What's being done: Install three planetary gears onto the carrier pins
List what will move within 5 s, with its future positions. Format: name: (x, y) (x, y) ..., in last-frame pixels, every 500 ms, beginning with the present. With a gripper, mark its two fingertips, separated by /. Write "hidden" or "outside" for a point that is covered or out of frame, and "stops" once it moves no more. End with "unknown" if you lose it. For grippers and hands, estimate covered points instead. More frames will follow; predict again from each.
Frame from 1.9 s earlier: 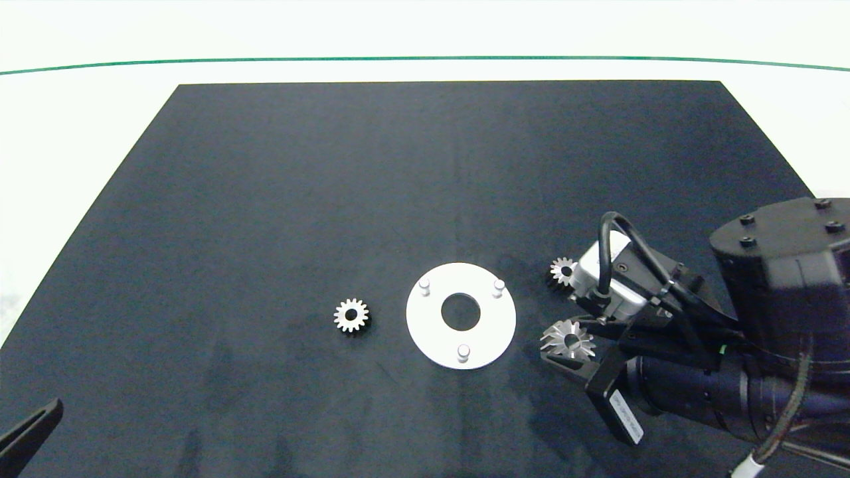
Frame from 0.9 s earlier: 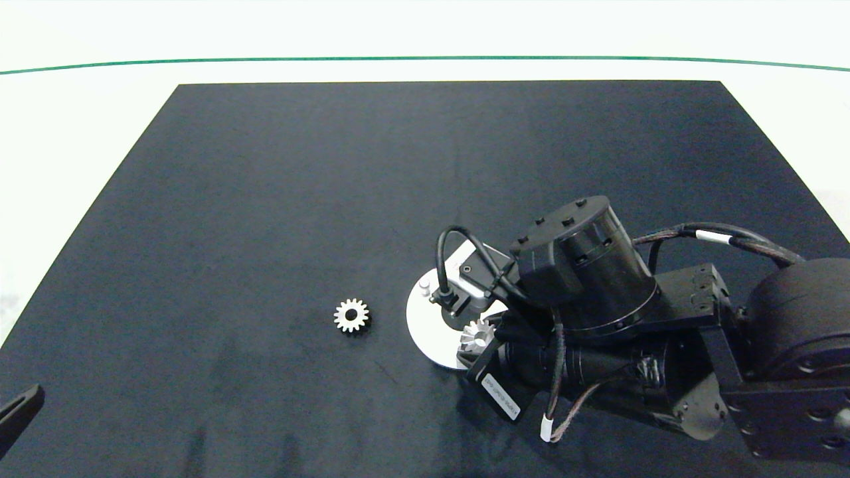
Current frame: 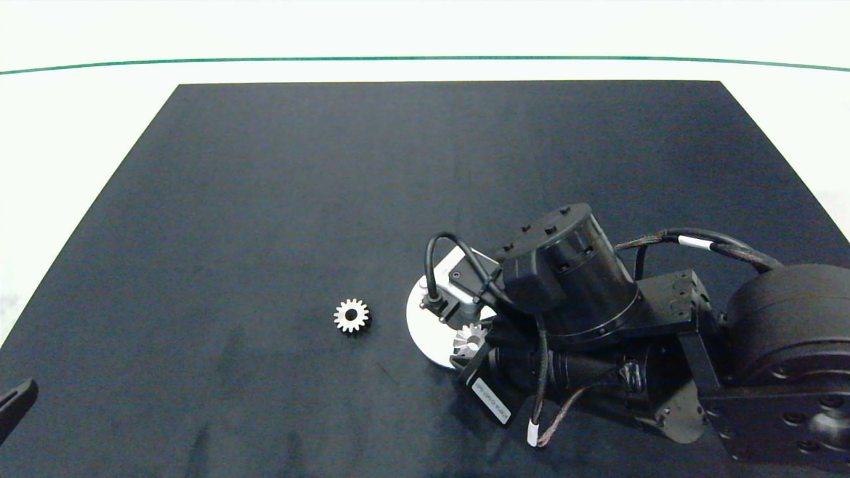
robot's left gripper: outside/(26, 386) outside/(25, 385) outside/(17, 378) outside/(9, 373) outside/(6, 373) outside/(2, 370) outside outside outside stops
robot's right gripper: (466, 340)/(466, 340) (463, 341)/(463, 341) (462, 339)/(462, 339) (461, 343)/(461, 343) (445, 355)/(466, 328) (428, 378)/(481, 311) (459, 341)/(518, 278) (580, 291)/(641, 250) (559, 285)/(616, 252) (540, 277)/(590, 248) (539, 281)/(579, 256)

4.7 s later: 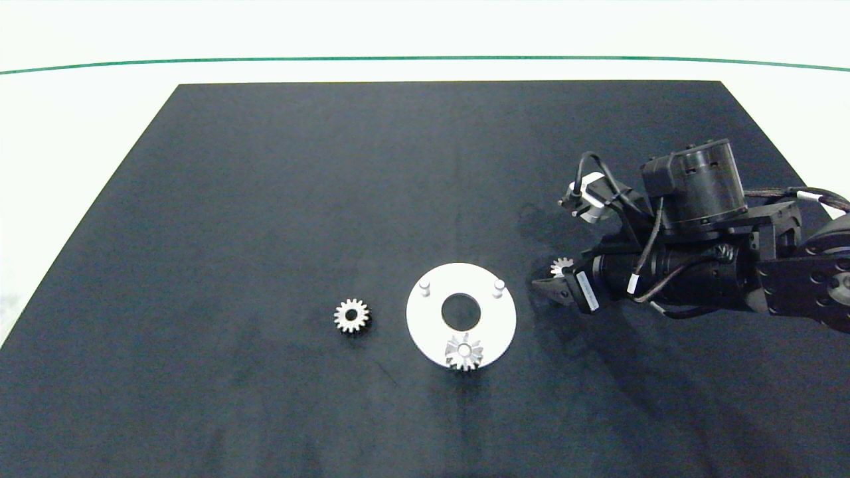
small silver gear: (566, 274) (566, 274) (566, 274) (566, 274) (566, 274) (566, 274) (566, 274) (560, 261) (532, 254) (514, 269) (501, 278)
robot's right gripper: (538, 280)/(582, 253) (540, 280)/(576, 258) (546, 277)/(573, 261) (550, 275)/(570, 263) (554, 273)/(566, 267) (558, 272)/(562, 270) (560, 269)/(562, 268) (555, 259)/(557, 258) (522, 254)/(524, 252) (502, 275)/(504, 273) (496, 276)/(498, 274)

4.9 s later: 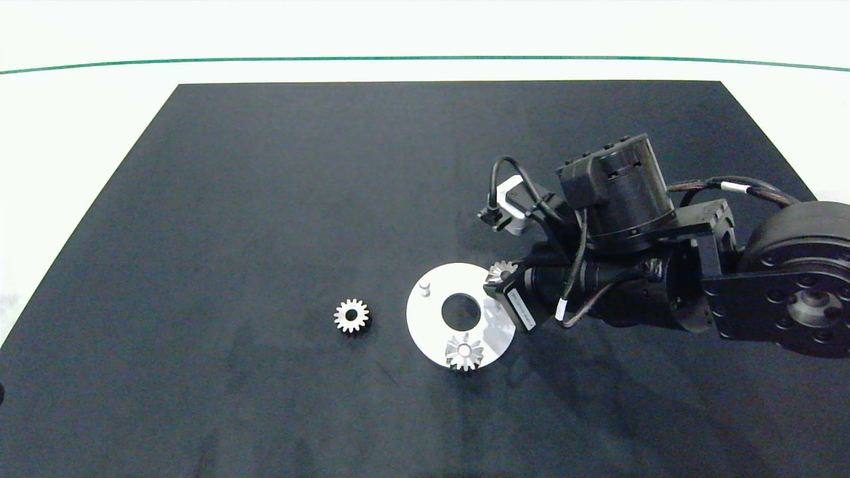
robot's left gripper: outside outside outside outside/(2, 406) (6, 380)/(110, 429) (160, 338)/(230, 397) (232, 323)/(293, 380) (263, 306)/(324, 357) (296, 308)/(354, 355) (316, 302)/(372, 348) (326, 295)/(379, 337)
robot's right gripper: (498, 275)/(500, 273) (470, 297)/(519, 257) (469, 299)/(523, 255) (512, 290)/(573, 242) (763, 394)/(836, 327) outside outside outside outside outside outside

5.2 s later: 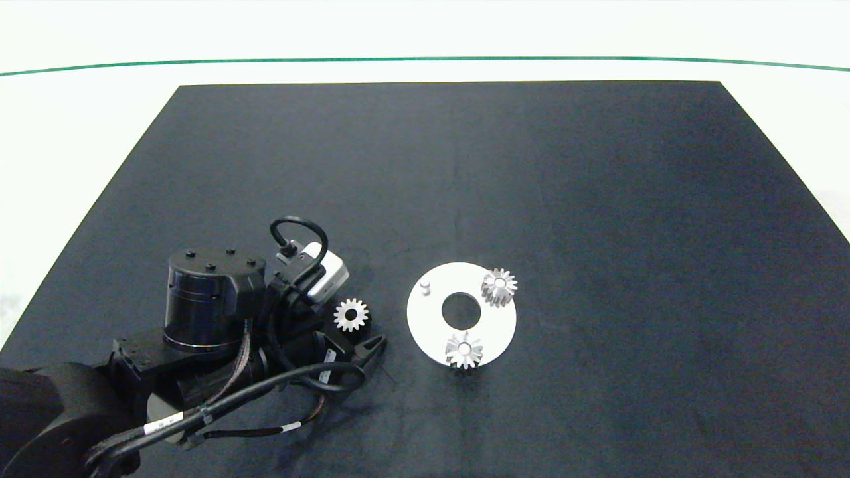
small silver gear: (351, 316) (351, 316) (351, 316) (351, 316) (352, 317) (352, 317) (351, 318) (354, 326) (369, 293) (396, 278) (419, 285)
robot's left gripper: (328, 296)/(378, 335) (332, 299)/(374, 332) (336, 304)/(369, 330) (341, 308)/(366, 327) (346, 313)/(362, 326) (350, 316)/(357, 323) (351, 318)/(352, 318) (355, 329)/(355, 329) (368, 293)/(368, 293) (394, 273)/(394, 273) (420, 288)/(420, 288)

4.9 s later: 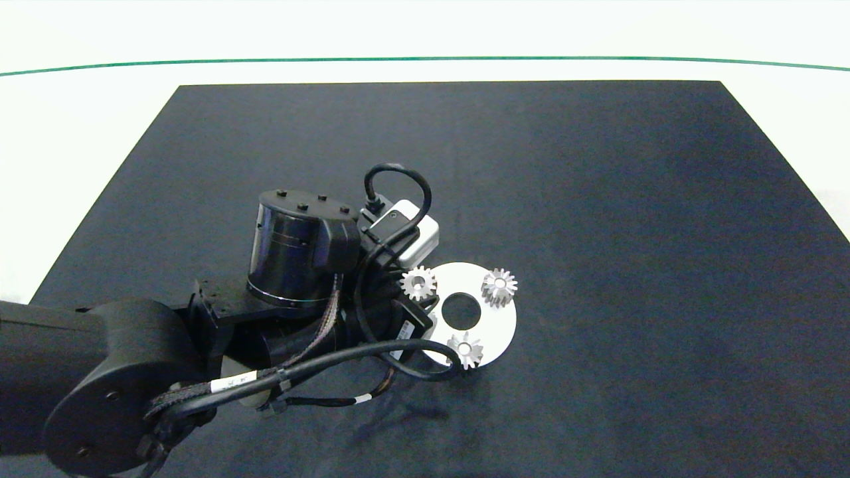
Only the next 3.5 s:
robot's left gripper: (417, 285)/(417, 285) (422, 281)/(422, 281) (423, 277)/(423, 277) (418, 278)/(418, 278) (391, 255)/(447, 303) (389, 254)/(445, 303) (264, 225)/(332, 278) outside/(87, 360)

